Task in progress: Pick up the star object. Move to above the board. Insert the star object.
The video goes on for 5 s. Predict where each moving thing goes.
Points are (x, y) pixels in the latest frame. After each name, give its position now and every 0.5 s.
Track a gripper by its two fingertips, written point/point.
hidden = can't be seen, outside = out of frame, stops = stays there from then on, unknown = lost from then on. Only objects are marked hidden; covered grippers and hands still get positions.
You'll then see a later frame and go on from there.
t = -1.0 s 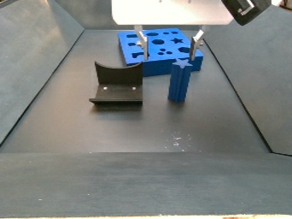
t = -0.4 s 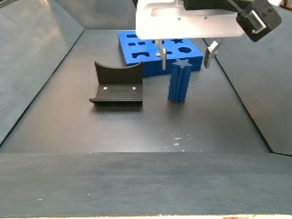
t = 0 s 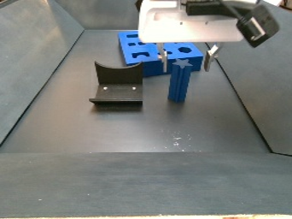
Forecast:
blue star peg: (180, 81) (185, 82) (187, 81) (188, 80) (185, 65) (176, 32) (169, 8) hidden hidden hidden (173, 3)
gripper: (167, 70)/(203, 70) (174, 76)/(195, 76) (178, 75)/(193, 75) (179, 73)/(194, 73) (171, 61)/(186, 61) (163, 33)/(177, 33) outside outside outside outside outside

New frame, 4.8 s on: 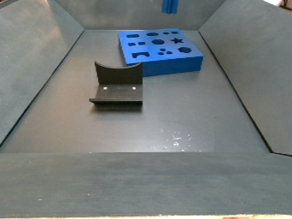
blue star peg: (171, 1) (177, 6) (179, 14) (179, 18) (179, 19) (179, 21) (180, 23) (182, 25) (182, 25) (182, 25) (181, 29)
gripper: outside outside (176, 5)/(187, 8) (174, 11)/(185, 14) (174, 12)/(186, 14) (174, 17)/(185, 20) (176, 18)/(187, 21) (174, 17)/(185, 19) (178, 18)/(189, 20) (178, 19)/(189, 22) (176, 25)/(186, 27)

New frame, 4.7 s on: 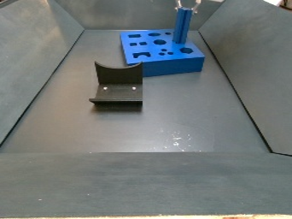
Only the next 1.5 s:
blue star peg: (182, 26) (179, 31) (176, 36) (173, 41)
blue board with shaped holes: (162, 51) (160, 51) (158, 51) (156, 50)
gripper: (178, 20)/(189, 23) (175, 28)/(186, 30) (173, 31)/(183, 33) (170, 35)/(180, 37)

